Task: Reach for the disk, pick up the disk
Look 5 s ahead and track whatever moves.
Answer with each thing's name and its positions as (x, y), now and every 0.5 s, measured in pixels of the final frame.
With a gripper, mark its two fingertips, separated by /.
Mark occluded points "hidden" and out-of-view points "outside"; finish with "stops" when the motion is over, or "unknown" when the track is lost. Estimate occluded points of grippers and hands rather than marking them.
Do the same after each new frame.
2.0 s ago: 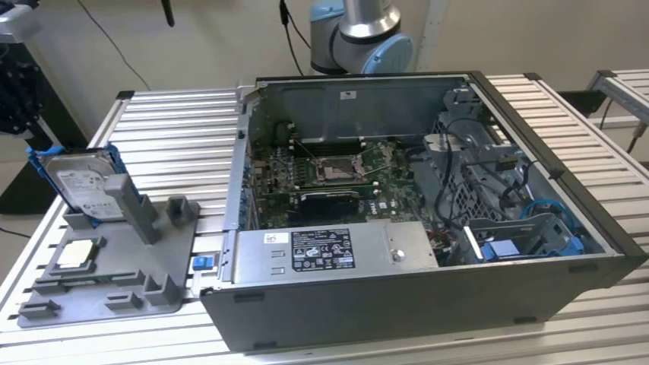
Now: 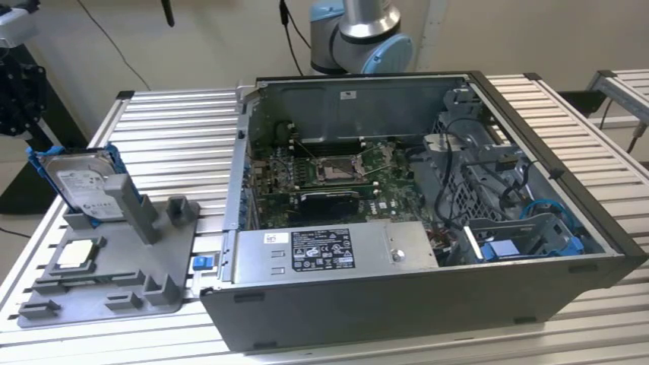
gripper: (41, 154)/(41, 154) (41, 154)/(41, 154) (42, 155)/(42, 155) (40, 156)/(40, 156) (36, 156)/(36, 156) (36, 155)/(36, 155) (5, 170)/(52, 129) (5, 170)/(52, 129) (8, 168)/(54, 128) (18, 164)/(61, 126) (20, 165)/(63, 128)

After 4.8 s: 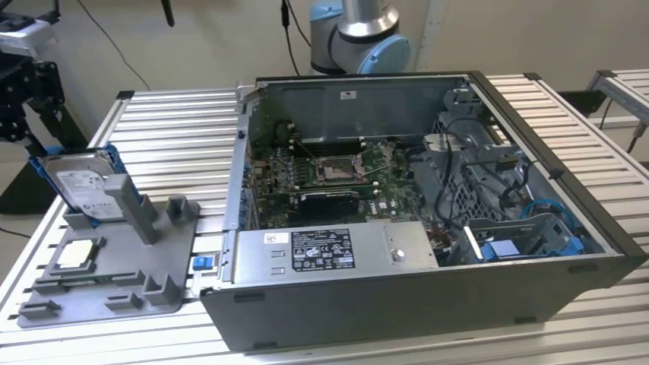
gripper: (21, 164)/(63, 127) (18, 166)/(61, 129) (16, 165)/(59, 128) (19, 166)/(62, 129) (19, 169)/(62, 131) (23, 174)/(65, 136) (28, 179)/(68, 141) (33, 183)/(72, 145) (38, 186)/(75, 148) stops

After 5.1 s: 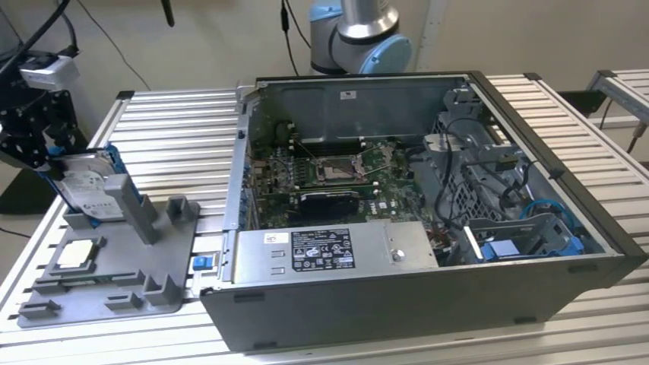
gripper: (41, 189)/(75, 150) (44, 192)/(77, 153) (45, 193)/(77, 154) (46, 193)/(77, 154) (46, 194)/(78, 155) (48, 196)/(79, 157) (50, 198)/(81, 159) (51, 199)/(81, 160) stops

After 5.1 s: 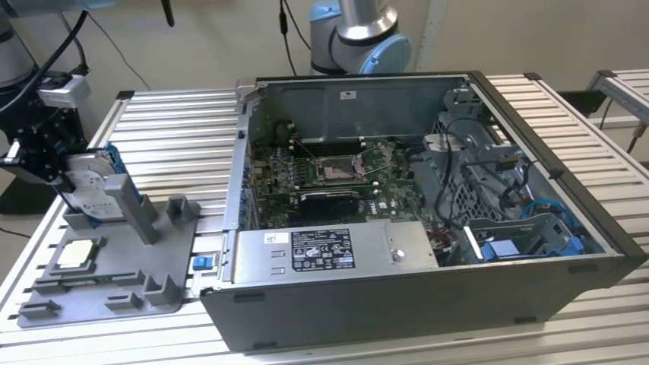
gripper: (54, 201)/(83, 162) (55, 201)/(83, 162) (58, 201)/(84, 162) (61, 201)/(87, 162) (68, 196)/(84, 171) (79, 186)/(79, 186) stops

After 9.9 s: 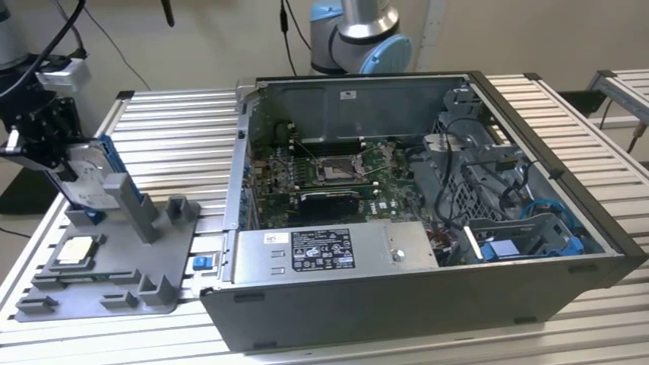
hard disk in blue caddy: (84, 174) (82, 171) (80, 168) (79, 165) (78, 162) (76, 161) (76, 159) (75, 158) (74, 156) stops
gripper: (72, 178)/(72, 178) (69, 175)/(69, 175) (67, 171)/(67, 171) (64, 168)/(64, 168) (63, 166)/(63, 166) (61, 165)/(61, 165) (60, 163)/(60, 163) (59, 162)/(59, 162) (58, 160)/(58, 160) stops

